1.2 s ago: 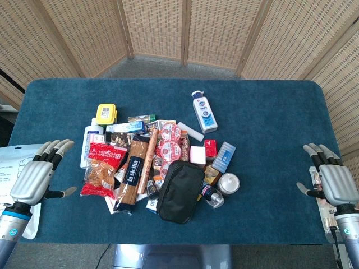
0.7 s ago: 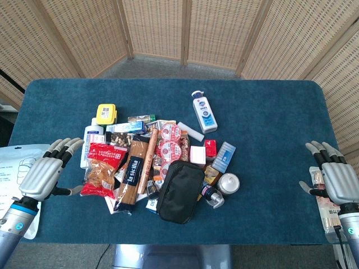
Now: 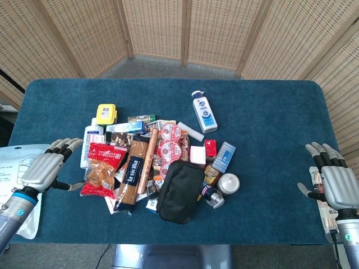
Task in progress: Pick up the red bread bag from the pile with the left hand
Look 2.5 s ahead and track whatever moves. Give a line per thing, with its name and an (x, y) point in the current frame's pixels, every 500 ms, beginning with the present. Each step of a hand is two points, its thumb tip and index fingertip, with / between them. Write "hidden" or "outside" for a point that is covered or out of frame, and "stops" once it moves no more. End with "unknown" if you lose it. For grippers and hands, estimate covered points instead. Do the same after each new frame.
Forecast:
red bread bag: (103, 170) (103, 170) (102, 170) (100, 172) (92, 162) (78, 144)
left hand: (84, 184)/(83, 141) (96, 181)/(96, 142) (108, 179)/(111, 142) (110, 175)/(110, 140) (103, 161)/(97, 131) (89, 142)/(76, 111)
right hand: (298, 183)/(306, 145) (306, 183)/(316, 144) (313, 183)/(324, 144) (313, 181)/(325, 142) (311, 181)/(321, 141) (309, 179)/(316, 140)

